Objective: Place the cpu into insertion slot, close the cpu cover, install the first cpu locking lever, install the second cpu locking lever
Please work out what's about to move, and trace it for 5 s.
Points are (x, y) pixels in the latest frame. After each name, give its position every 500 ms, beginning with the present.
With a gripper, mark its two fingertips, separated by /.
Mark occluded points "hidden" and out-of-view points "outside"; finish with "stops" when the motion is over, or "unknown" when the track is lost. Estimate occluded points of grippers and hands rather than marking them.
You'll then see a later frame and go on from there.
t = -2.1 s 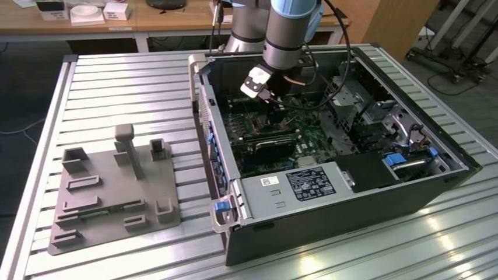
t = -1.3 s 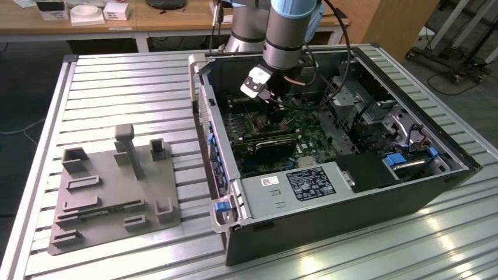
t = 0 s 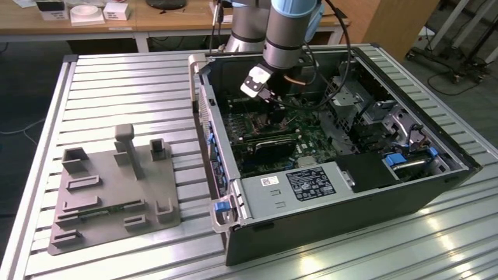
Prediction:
gripper: (270, 129)/(263, 115) (270, 128)/(264, 114) (270, 126)/(264, 112) (269, 122)/(266, 114) (268, 119)/(267, 116) (268, 117)/(268, 117) stops

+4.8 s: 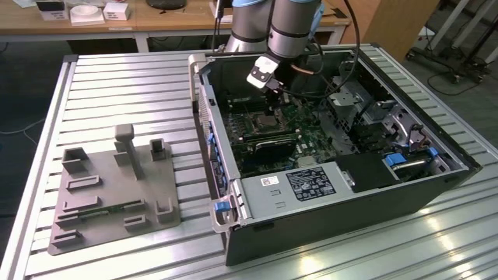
gripper: (270, 116)/(270, 116) (271, 114)/(271, 114) (271, 111)/(271, 111) (272, 109)/(272, 109) (272, 108)/(272, 108) (274, 108)/(274, 108) (274, 108)/(274, 108) (275, 108)/(275, 108) stops

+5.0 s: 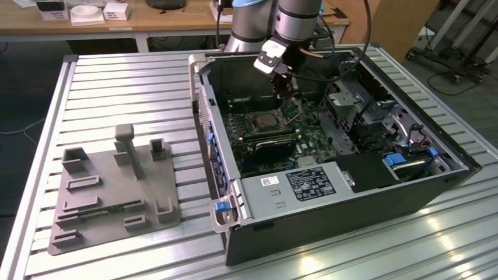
gripper: (278, 105)/(278, 105) (280, 105)/(280, 105) (281, 105)/(281, 105) (281, 105)/(281, 105) (281, 104)/(281, 104) (281, 104)/(281, 104) (282, 104)/(282, 104) (283, 104)/(283, 104) (286, 104)/(286, 104) (288, 103)/(288, 103) (290, 103)/(290, 103)

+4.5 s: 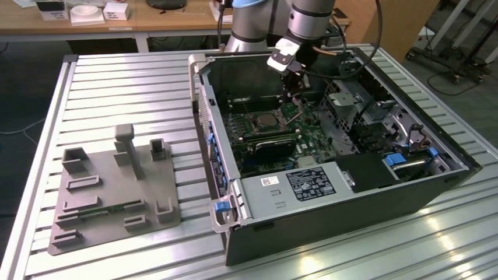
gripper: (288, 103)/(288, 103) (290, 103)/(290, 103) (292, 103)/(292, 103) (292, 102)/(292, 102) (293, 101)/(293, 101) (295, 101)/(295, 101) (298, 101)/(298, 100) (301, 100)/(301, 100) (304, 100)/(304, 100) stops

